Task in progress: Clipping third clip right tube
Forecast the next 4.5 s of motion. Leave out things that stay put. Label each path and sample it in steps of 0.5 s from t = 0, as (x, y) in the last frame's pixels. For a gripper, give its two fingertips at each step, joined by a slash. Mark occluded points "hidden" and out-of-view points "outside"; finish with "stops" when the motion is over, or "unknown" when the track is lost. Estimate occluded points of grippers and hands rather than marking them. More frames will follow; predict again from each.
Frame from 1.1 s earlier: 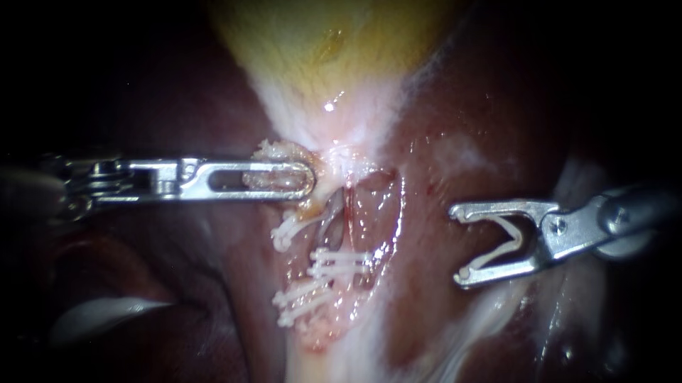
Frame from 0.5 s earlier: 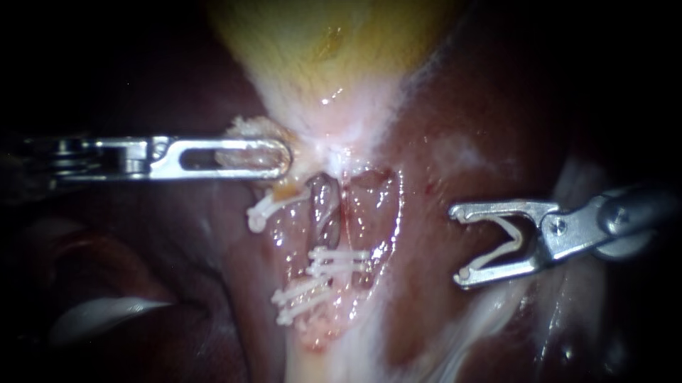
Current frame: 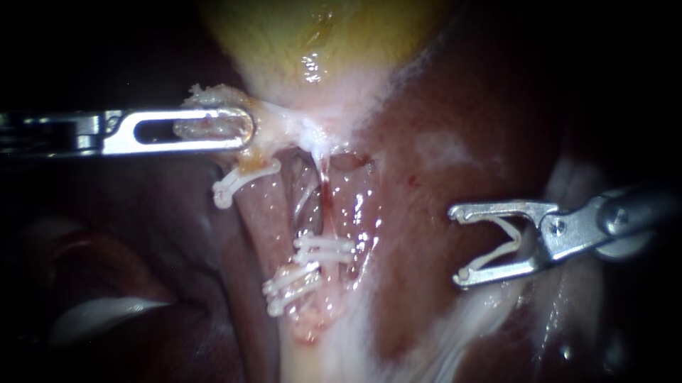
white surgical clip: (497, 240) (474, 233) (416, 217) (373, 206) (347, 200) (335, 202) (329, 209) (325, 208) (324, 200) (325, 199)
right gripper: (450, 212)/(455, 280) (428, 205)/(430, 272) (375, 191)/(372, 250) (336, 182)/(329, 235) (315, 177)/(305, 227) (303, 180)/(293, 226) (292, 188)/(288, 233) (285, 192)/(282, 229) (283, 195)/(282, 210) (284, 196)/(284, 206)

